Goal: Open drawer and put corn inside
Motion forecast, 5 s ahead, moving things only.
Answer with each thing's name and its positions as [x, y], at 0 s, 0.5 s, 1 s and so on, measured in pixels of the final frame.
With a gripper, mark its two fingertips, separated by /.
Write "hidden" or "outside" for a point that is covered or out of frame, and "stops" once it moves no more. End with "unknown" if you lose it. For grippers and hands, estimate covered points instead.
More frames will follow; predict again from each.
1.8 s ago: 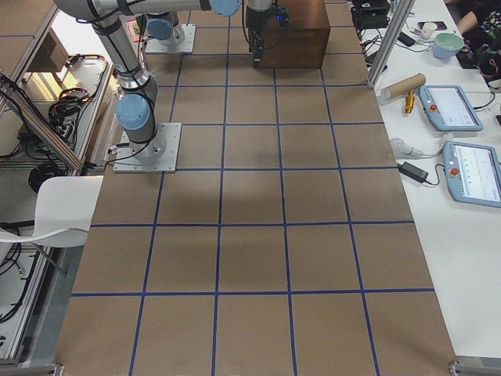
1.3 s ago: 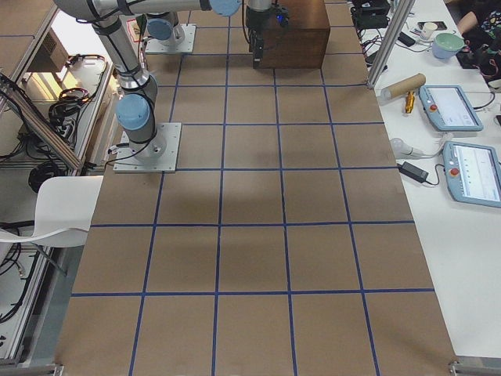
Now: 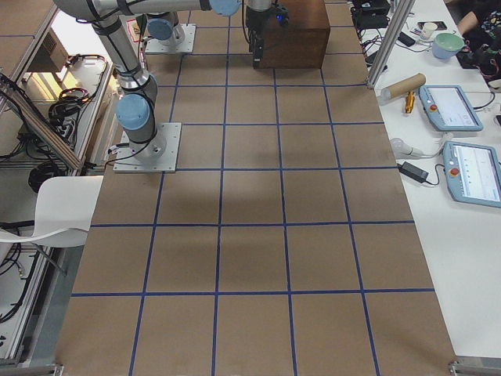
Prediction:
robot's left gripper: outside outside outside outside outside outside [281, 0]/[283, 3] [284, 4]/[285, 5] [284, 8]/[285, 8] [283, 11]/[284, 11] [283, 13]/[284, 14]

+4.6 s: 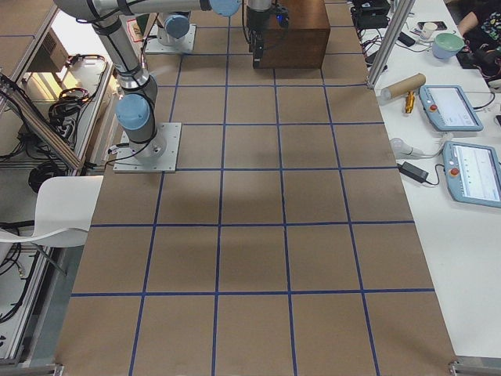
robot's left gripper: [283, 12]/[284, 12] [283, 14]/[284, 14] [282, 13]/[284, 13] [280, 10]/[281, 11] [279, 8]/[280, 9] [277, 6]/[279, 7] [276, 4]/[278, 5] [275, 1]/[277, 2] outside/[277, 1] outside outside

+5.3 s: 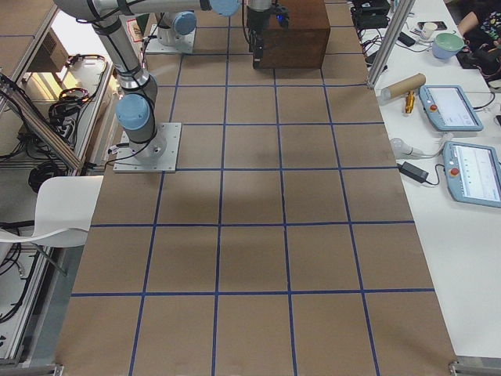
robot's left gripper: outside outside [267, 2]/[267, 8] [268, 3]/[267, 10] [268, 4]/[268, 10] [268, 8]/[268, 9] [268, 8]/[268, 9] [268, 4]/[268, 4] outside outside outside

